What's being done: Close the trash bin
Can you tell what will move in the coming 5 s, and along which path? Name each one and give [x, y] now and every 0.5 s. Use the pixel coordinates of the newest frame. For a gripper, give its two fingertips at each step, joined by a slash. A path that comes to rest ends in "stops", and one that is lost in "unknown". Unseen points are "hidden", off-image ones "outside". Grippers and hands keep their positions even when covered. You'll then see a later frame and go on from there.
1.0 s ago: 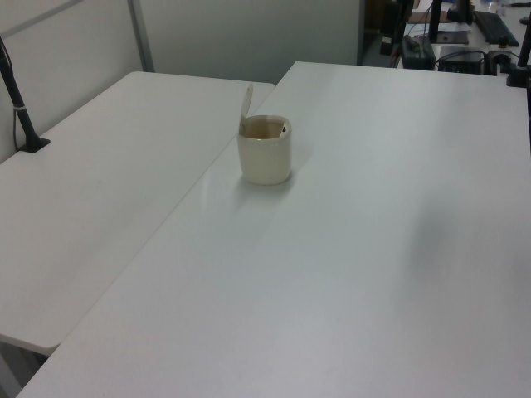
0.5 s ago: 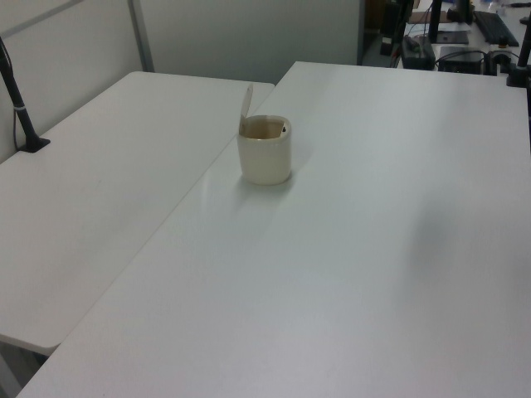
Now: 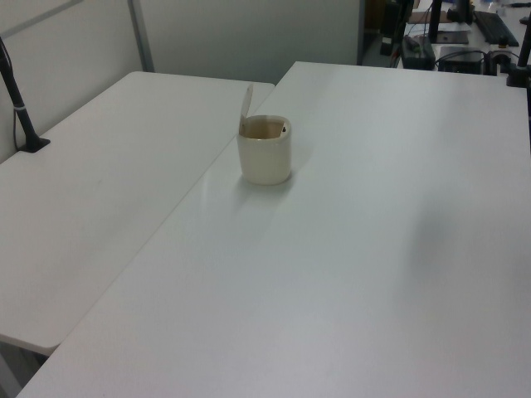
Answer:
cream trash bin lid: [246, 109] [246, 109] [246, 109] [246, 109] [246, 109] [246, 109] [246, 109] [246, 109] [247, 109] [251, 111] [257, 118]
gripper: [397, 42]/[386, 55] [394, 50]/[383, 61] [353, 58]/[349, 58] [303, 57]/[303, 57] [263, 60]/[263, 60] [246, 63]/[246, 62] [241, 71]/[241, 71] [240, 84]/[239, 84] [241, 86]/[241, 86] [254, 91]/[254, 90] [267, 105]/[267, 105]

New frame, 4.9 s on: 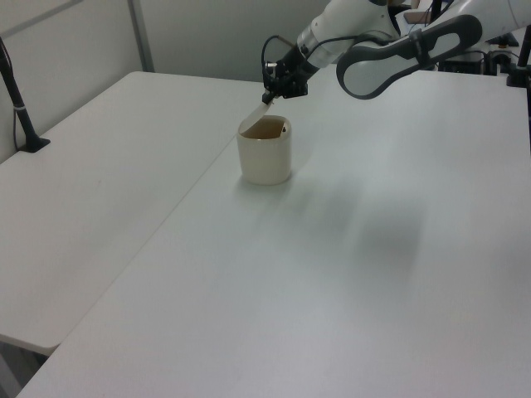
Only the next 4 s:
cream trash bin lid: [256, 116] [261, 124] [264, 127] stops
gripper: [264, 100]/[264, 100] [273, 115]/[273, 114] [278, 125]/[278, 125] [279, 127]/[279, 127] [282, 123]/[281, 123] [309, 83]/[309, 83] [363, 63]/[344, 63] [402, 49]/[373, 56] [401, 42]/[387, 55]

